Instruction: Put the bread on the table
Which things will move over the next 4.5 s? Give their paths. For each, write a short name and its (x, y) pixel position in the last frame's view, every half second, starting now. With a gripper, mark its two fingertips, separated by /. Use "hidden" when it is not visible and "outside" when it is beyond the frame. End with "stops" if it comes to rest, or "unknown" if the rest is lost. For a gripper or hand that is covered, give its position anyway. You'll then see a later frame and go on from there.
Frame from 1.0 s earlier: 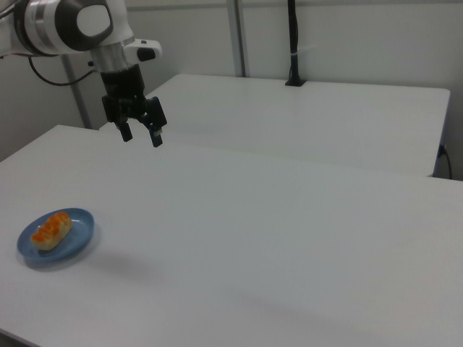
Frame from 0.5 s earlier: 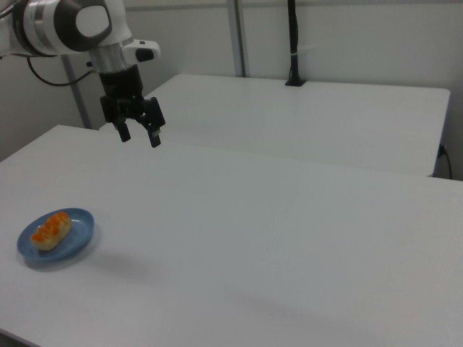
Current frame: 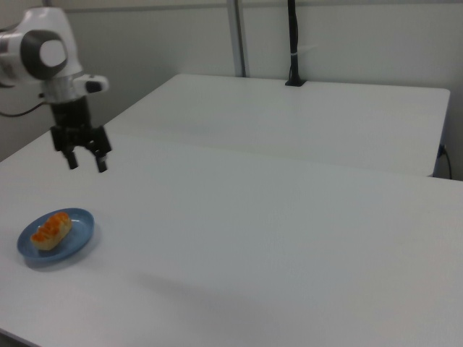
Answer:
orange-topped bread roll: (51, 231) (51, 231) (59, 229) (83, 223) (109, 220) (147, 236) (186, 253) stops
gripper: (105, 171)/(78, 168) (64, 212)/(39, 206) (58, 231)/(38, 225) (57, 232)/(52, 231) (118, 219)/(111, 218) (182, 239)/(172, 237) (209, 247)/(181, 240) (195, 182)/(165, 177) (154, 141)/(122, 139) (153, 141)/(121, 137)

